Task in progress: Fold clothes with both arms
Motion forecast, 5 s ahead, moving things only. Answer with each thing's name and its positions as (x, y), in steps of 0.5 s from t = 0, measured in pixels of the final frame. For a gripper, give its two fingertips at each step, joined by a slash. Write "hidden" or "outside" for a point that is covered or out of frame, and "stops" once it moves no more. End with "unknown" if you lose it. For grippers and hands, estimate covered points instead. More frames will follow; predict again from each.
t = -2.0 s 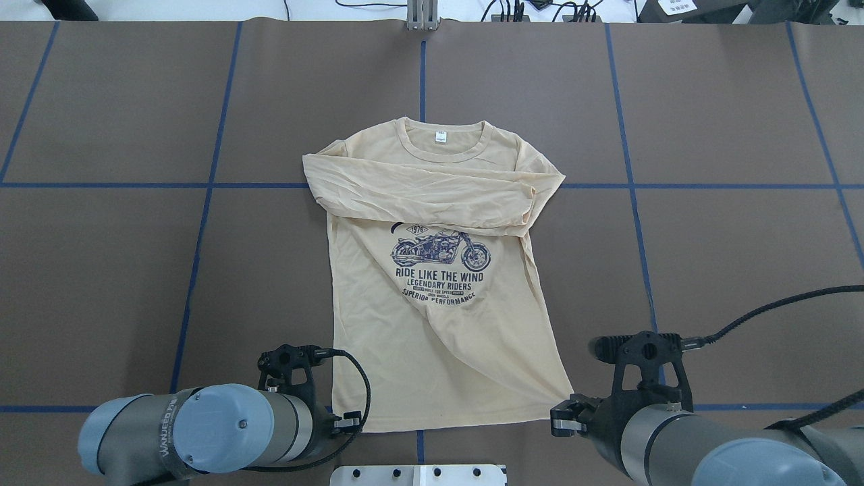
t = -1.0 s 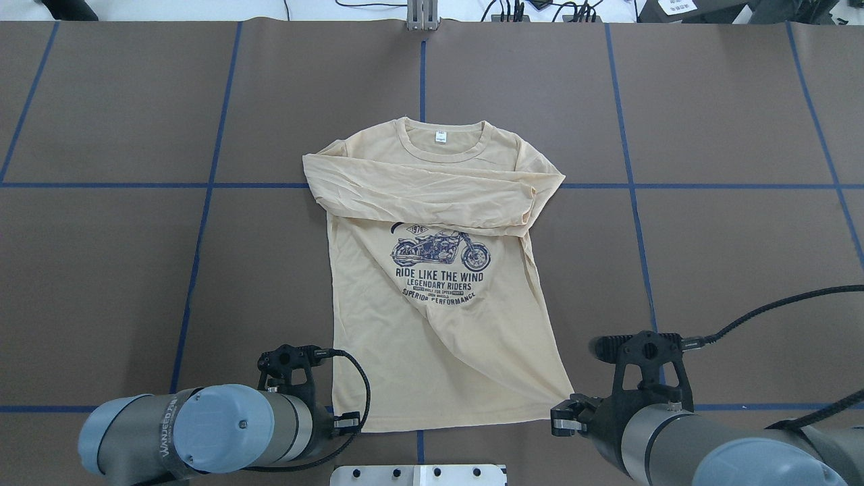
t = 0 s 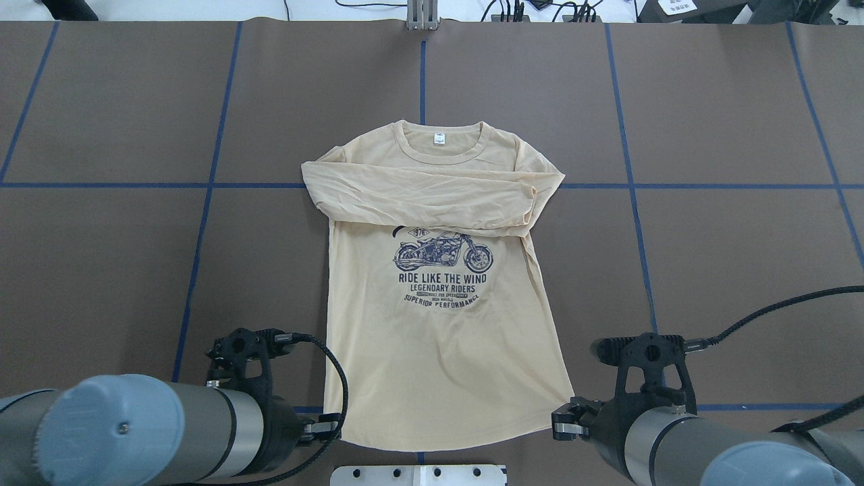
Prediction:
cream long-sleeved shirt: (436, 288) (428, 330) (425, 311) (424, 285) (424, 271) (425, 262) (425, 252) stops
robot's left gripper: (319, 437)/(319, 437) (277, 467)/(278, 467) (289, 439)/(290, 439) (302, 330)/(302, 330) (286, 240)/(287, 239) (297, 193)/(297, 193) (310, 183)/(310, 183) (310, 179)/(311, 179) (276, 185)/(312, 184) (269, 250)/(318, 252) (294, 306)/(342, 307)
robot's right gripper: (574, 410)/(574, 410) (573, 461)/(573, 461) (579, 416)/(579, 416) (546, 306)/(546, 306) (546, 225)/(546, 225) (545, 191)/(545, 191) (534, 188)/(534, 188) (540, 179)/(541, 179) (528, 165)/(570, 166) (530, 165)/(582, 166) (532, 166)/(583, 166)

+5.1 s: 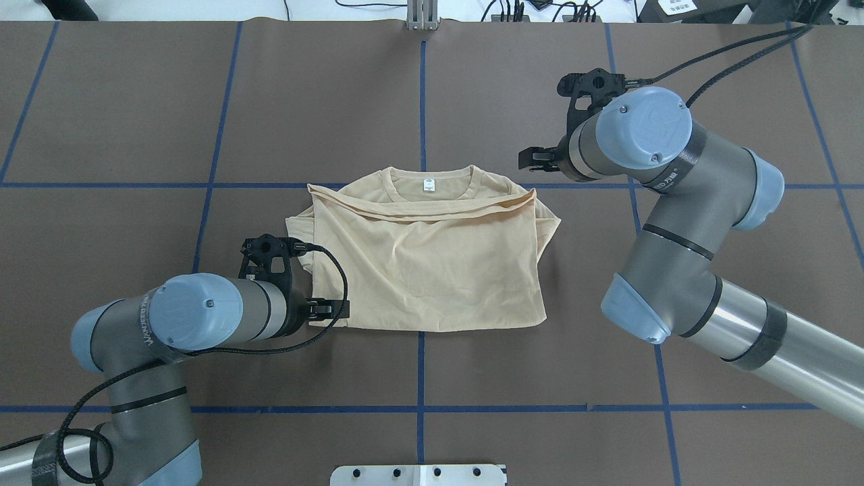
cream long-sleeved shirt: (425, 252) (424, 251) (422, 249) (413, 244) (367, 226) (336, 209) (325, 195) stops
robot's left gripper: (295, 308)/(342, 309) (316, 309)/(336, 310) (323, 307)/(324, 307) (283, 255)/(284, 255) (236, 153)/(237, 153) (269, 82)/(271, 82) (237, 84)/(273, 91) (224, 89)/(269, 99) stops
robot's right gripper: (532, 166)/(584, 166) (532, 166)/(584, 167) (532, 166)/(584, 167) (531, 167)/(583, 168) (529, 170)/(581, 171) (527, 173)/(578, 173) (482, 182)/(534, 188) (400, 191)/(448, 204) (387, 215)/(423, 225) (392, 218)/(421, 225) (387, 218)/(416, 225)

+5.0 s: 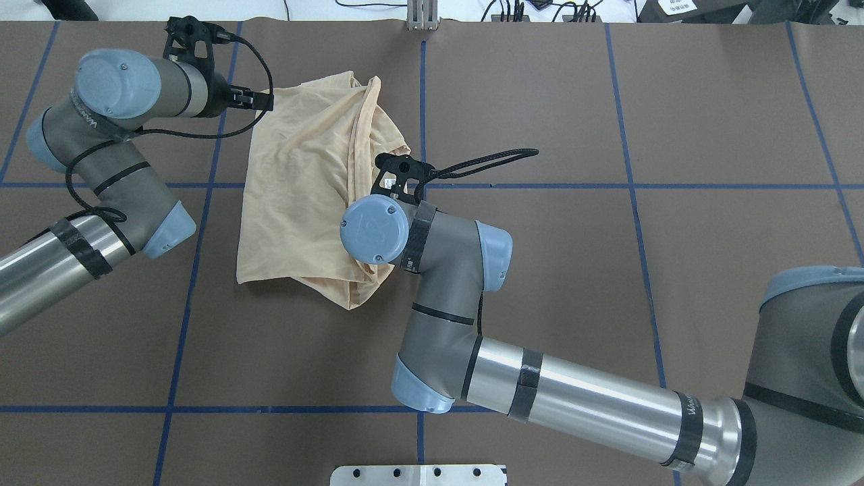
cream long-sleeved shirt: (323, 192) (323, 192) (343, 203) (366, 215) (385, 228) (389, 234) stops
robot's right gripper: (387, 218)/(416, 225) (387, 221)/(413, 227) (400, 225)/(402, 225) (430, 234)/(431, 234) (474, 268)/(475, 268) (463, 282)/(476, 282) (424, 266)/(471, 267) (399, 256)/(448, 254) (411, 263)/(458, 257) (429, 260)/(475, 249) (496, 256)/(542, 240)

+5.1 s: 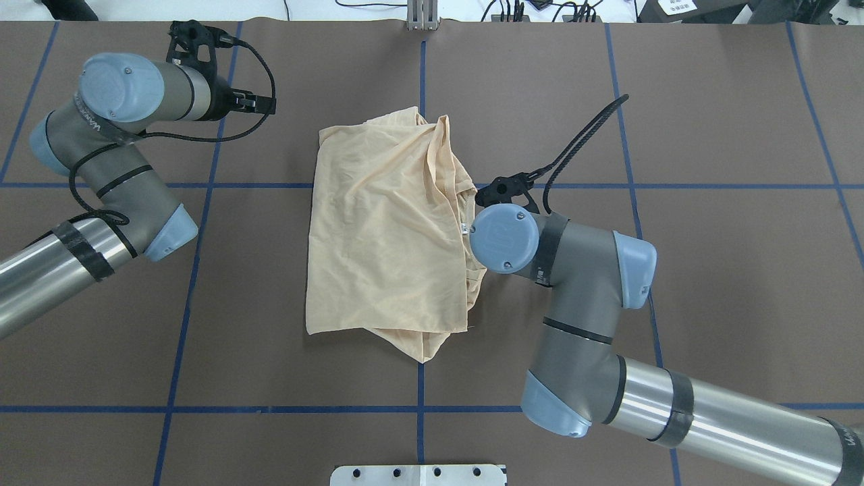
robot's left gripper: (227, 96)/(272, 105) (228, 96)/(273, 105) (228, 97)/(272, 106) (228, 99)/(273, 108) (228, 99)/(273, 108) (228, 99)/(273, 108) (229, 99)/(273, 108) (233, 100)/(277, 109) (255, 133)/(298, 137) (280, 244)/(323, 244) (305, 308)/(346, 304)
robot's right gripper: (509, 258)/(556, 241) (489, 250)/(539, 235) (437, 198)/(485, 189) (422, 182)/(459, 178) (432, 184)/(443, 182) (436, 183)/(437, 183) (465, 189)/(465, 189) (461, 183)/(483, 181) (478, 182)/(527, 179) (495, 209)/(547, 209) (495, 215)/(546, 215)

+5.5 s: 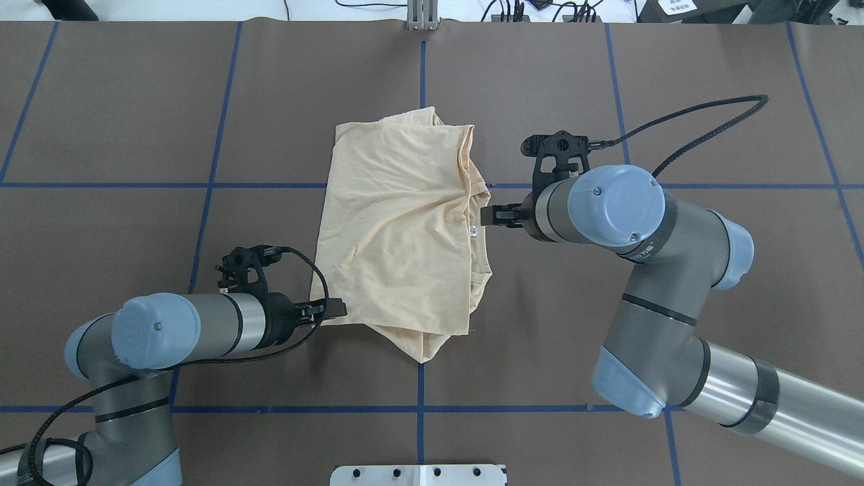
robot's left gripper: (313, 316)/(345, 309) (309, 321)/(341, 314) (312, 322)/(342, 315) (330, 318)/(331, 317) stops
robot's right gripper: (493, 218)/(544, 218) (492, 219)/(543, 218) (492, 219)/(544, 219) (491, 220)/(543, 220) (467, 250)/(516, 261) (453, 288)/(497, 301) (446, 295)/(481, 307) (448, 304)/(477, 313) (456, 306)/(465, 309) stops

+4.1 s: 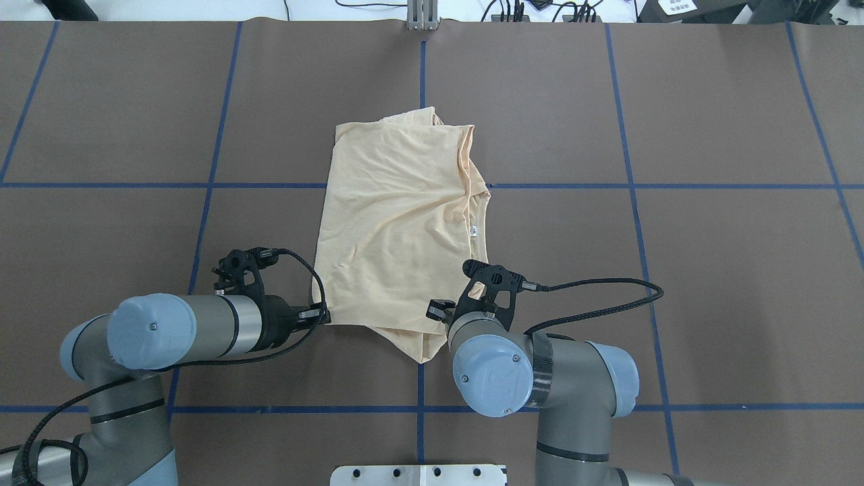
cream long-sleeved shirt: (400, 232) (400, 232) (400, 232) (400, 232) (401, 232) (404, 271) (407, 296) (409, 271) (404, 250) stops
robot's left gripper: (328, 316)/(329, 316) (328, 316)/(329, 316) (329, 316)/(330, 316) (330, 316)/(331, 316) (332, 314)/(333, 314) (314, 331)/(315, 330) (316, 354)/(317, 354) (341, 303)/(342, 302) (323, 228)/(325, 227) (326, 204)/(327, 204) (318, 204)/(329, 201)
robot's right gripper: (459, 307)/(462, 308) (458, 306)/(466, 308) (457, 305)/(472, 310) (465, 307)/(466, 307) (465, 306)/(466, 307) (471, 349)/(472, 349) (479, 358)/(480, 358) (482, 302)/(483, 302) (483, 251)/(484, 251) (474, 216)/(475, 216) (465, 190)/(467, 191)

